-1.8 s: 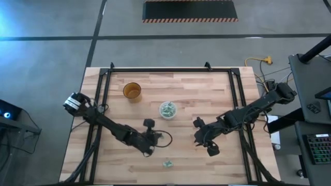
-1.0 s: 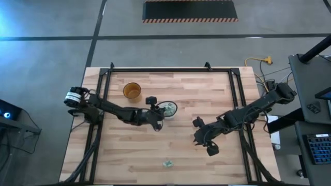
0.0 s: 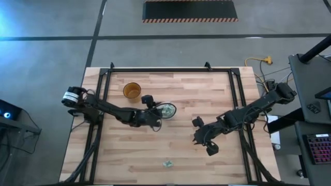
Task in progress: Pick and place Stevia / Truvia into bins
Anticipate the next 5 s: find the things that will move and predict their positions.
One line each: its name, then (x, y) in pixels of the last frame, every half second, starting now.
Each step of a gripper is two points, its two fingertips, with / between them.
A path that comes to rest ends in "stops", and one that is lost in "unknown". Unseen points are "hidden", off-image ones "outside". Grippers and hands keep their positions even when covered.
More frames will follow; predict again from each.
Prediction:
green sweetener packet: (168, 164) (168, 164) (168, 164) (168, 164) (168, 163) (167, 163) (168, 160) (168, 148) (169, 125) (169, 113) (169, 110)
robot's left gripper: (161, 102)/(162, 107) (154, 120)/(154, 126) (146, 133)/(146, 139) stops
robot's right gripper: (194, 144)/(194, 142) (191, 144)/(190, 142) (184, 154)/(182, 152) (173, 162)/(172, 160) (171, 166)/(167, 161) (170, 165)/(168, 161) (170, 163)/(170, 162) (170, 151)/(170, 151) (170, 126)/(169, 126) (170, 109)/(170, 109) (169, 111)/(169, 111)

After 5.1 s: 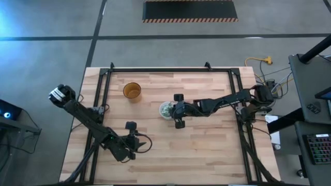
robot's left gripper: (146, 136)/(146, 142) (146, 136)/(146, 142) (146, 136)/(146, 142) (146, 135)/(146, 141) (146, 135)/(146, 141) (146, 135)/(146, 141) (147, 136)/(147, 143) (148, 115)/(151, 121) (165, 108)/(166, 115) (141, 95)/(143, 102) (129, 98)/(130, 104)
robot's right gripper: (169, 111)/(169, 111) (169, 112)/(169, 111) (169, 112)/(169, 111) (168, 113)/(168, 108) (168, 110)/(168, 106) (168, 110)/(168, 107) (168, 108)/(168, 106) (179, 109)/(179, 106) (190, 107)/(190, 104) (195, 103)/(195, 101) (208, 103)/(208, 100)

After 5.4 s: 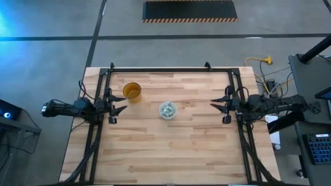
robot's left gripper: (128, 100)/(129, 106) (130, 103)/(131, 109) (130, 103)/(131, 109) (131, 106)/(131, 111) stops
robot's right gripper: (209, 104)/(210, 102) (209, 112)/(208, 109) (207, 113)/(207, 110) (207, 114)/(206, 112) (212, 114)/(211, 111) stops

